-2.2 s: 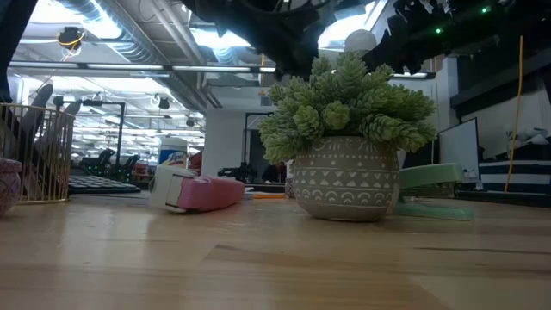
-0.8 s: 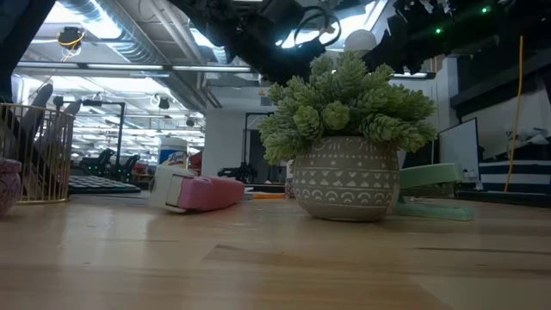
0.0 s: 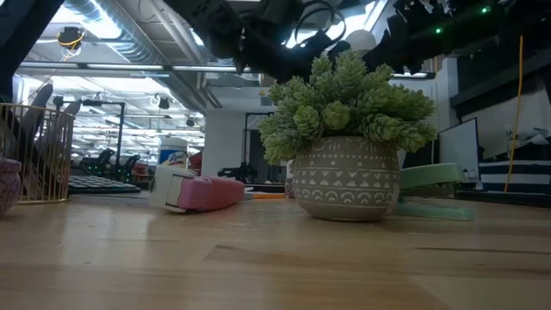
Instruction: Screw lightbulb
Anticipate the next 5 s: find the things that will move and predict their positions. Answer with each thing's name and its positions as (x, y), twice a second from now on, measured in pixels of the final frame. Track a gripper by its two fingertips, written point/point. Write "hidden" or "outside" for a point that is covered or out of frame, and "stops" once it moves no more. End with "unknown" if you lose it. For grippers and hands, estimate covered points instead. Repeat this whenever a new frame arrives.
white light bulb: (360, 53) (360, 53) (358, 50) (358, 49) (357, 48) (357, 48) (361, 41) (367, 34) hidden hidden (413, 163)
robot's left gripper: (351, 105)/(362, 99) (337, 92)/(346, 84) (344, 98)/(354, 90) (365, 101)/(375, 95) (365, 101)/(375, 96) (369, 99)/(377, 94) (365, 101)/(370, 97) (363, 103)/(367, 97) stops
robot's right gripper: (356, 67)/(362, 71) (356, 67)/(362, 71) (355, 64)/(360, 69) (354, 61)/(358, 66) (353, 60)/(357, 66) (353, 59)/(356, 65) (360, 49)/(361, 56) (363, 48)/(365, 55) (377, 91)/(380, 95) (406, 129)/(408, 135) (423, 181)/(424, 182)

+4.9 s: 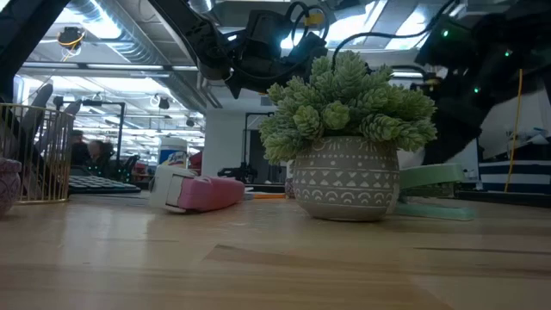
white light bulb: (407, 156) (435, 191) stops
robot's left gripper: (362, 105)/(367, 99) (361, 108)/(366, 102) (359, 113)/(364, 106) (355, 111)/(361, 103) (335, 104)/(340, 95) (298, 69)/(300, 59) (246, 16)/(246, 16) (184, 25)/(184, 25) (201, 78)/(201, 78) (194, 125)/(194, 125) (183, 140)/(183, 139)
robot's right gripper: (419, 172)/(421, 174) (427, 202)/(428, 200) (425, 202)/(426, 201) (428, 197)/(429, 196) (417, 161)/(419, 164) (424, 124)/(421, 125) (406, 70)/(406, 71) (439, 12)/(439, 12) (463, 16)/(461, 18) (457, 40)/(456, 42) (439, 59)/(438, 61)

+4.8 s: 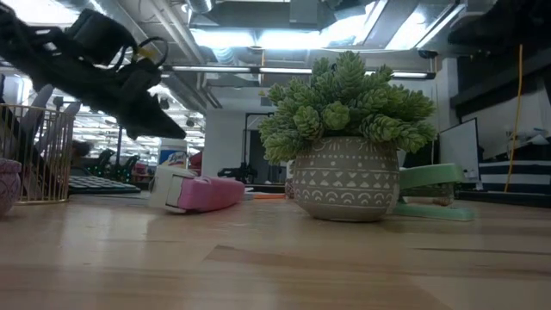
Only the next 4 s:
gold wire basket: (28, 153) (28, 153) (28, 153) (22, 153) (12, 153) stops
grey-handled tool: (39, 140) (39, 140) (39, 140) (32, 140) (22, 139) stops
robot's left gripper: (187, 136)/(187, 136) (176, 148)/(176, 148) (169, 159)/(169, 159) (153, 179)/(153, 179) (152, 151)/(151, 151) (158, 101)/(158, 101) (156, 89)/(156, 89) stops
robot's right gripper: (452, 41)/(451, 43) (431, 99)/(431, 101) (435, 129)/(435, 130) (440, 139)/(440, 139) stops

